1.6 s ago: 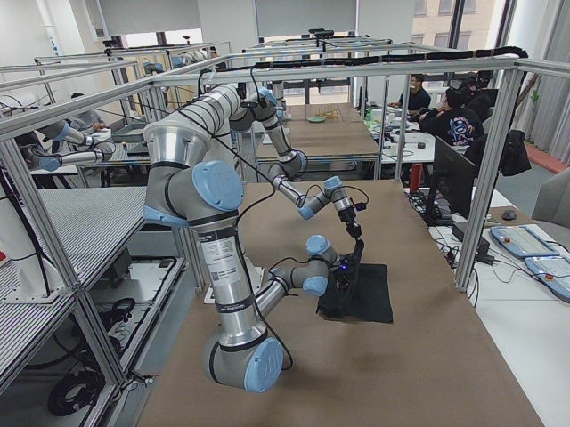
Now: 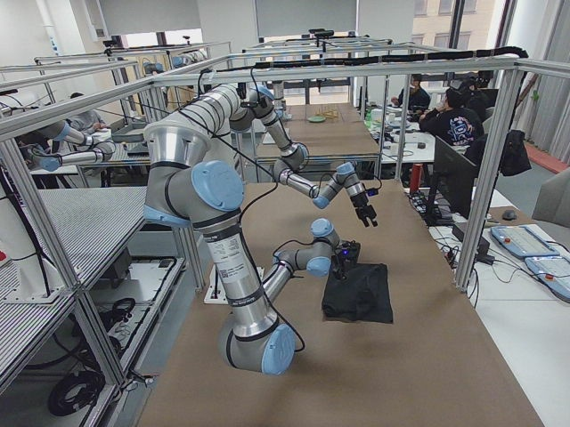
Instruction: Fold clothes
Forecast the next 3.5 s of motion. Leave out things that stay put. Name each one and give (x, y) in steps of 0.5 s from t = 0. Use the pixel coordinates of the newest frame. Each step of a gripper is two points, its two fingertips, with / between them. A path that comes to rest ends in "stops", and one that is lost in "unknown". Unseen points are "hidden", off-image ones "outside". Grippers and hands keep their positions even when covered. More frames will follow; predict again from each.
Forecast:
left gripper: (338, 279)/(346, 278) (344, 288)/(350, 285) (353, 296)/(358, 294) (390, 308)/(394, 306) (420, 312)/(423, 309) outside outside outside
right gripper: (367, 227)/(376, 226) (369, 223)/(378, 223) (370, 219)/(379, 220) (370, 220)/(379, 221) (373, 216)/(382, 216) (371, 203)/(379, 203) (369, 190)/(375, 189) (367, 181)/(373, 180)

